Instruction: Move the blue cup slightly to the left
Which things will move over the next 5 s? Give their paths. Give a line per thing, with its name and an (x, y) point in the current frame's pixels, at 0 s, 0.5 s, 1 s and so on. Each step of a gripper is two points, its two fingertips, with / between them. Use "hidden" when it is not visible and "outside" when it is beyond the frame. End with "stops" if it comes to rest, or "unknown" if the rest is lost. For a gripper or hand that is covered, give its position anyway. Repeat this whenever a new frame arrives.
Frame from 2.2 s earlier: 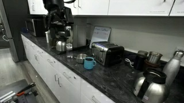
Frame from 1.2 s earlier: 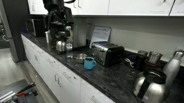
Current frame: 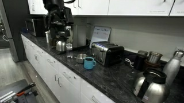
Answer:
gripper: (68, 37)/(55, 38) (83, 32)/(70, 37) (83, 31)/(70, 36) (83, 31)/(70, 36) (87, 39)/(74, 42) (87, 45)/(75, 45) (88, 45)/(75, 45) (95, 47)/(86, 46) (98, 49)/(90, 46) (97, 49)/(90, 45) (102, 54)/(99, 48)

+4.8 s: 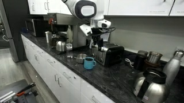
gripper: (100, 51)/(95, 45) (104, 56)/(102, 50) (104, 57)/(102, 50) (100, 63)/(99, 56) (99, 64)/(99, 58) (98, 65)/(99, 58) (94, 67)/(97, 61) (93, 66)/(98, 60) (93, 67)/(98, 61) (93, 67)/(96, 62) (94, 65)/(95, 64)

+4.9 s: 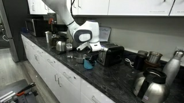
blue cup: (89, 63) (90, 63) (90, 64) (84, 64) (79, 63) (75, 62) (73, 60) (73, 58) (73, 58) stops
gripper: (94, 65)/(95, 63) (95, 64)/(95, 64) (96, 65)/(96, 65) (91, 65)/(91, 65) (86, 64)/(86, 64) (81, 61)/(81, 61) (78, 58)/(78, 58) (78, 56)/(78, 56) (80, 56)/(80, 56) (81, 59)/(84, 55) (81, 59)/(85, 54)

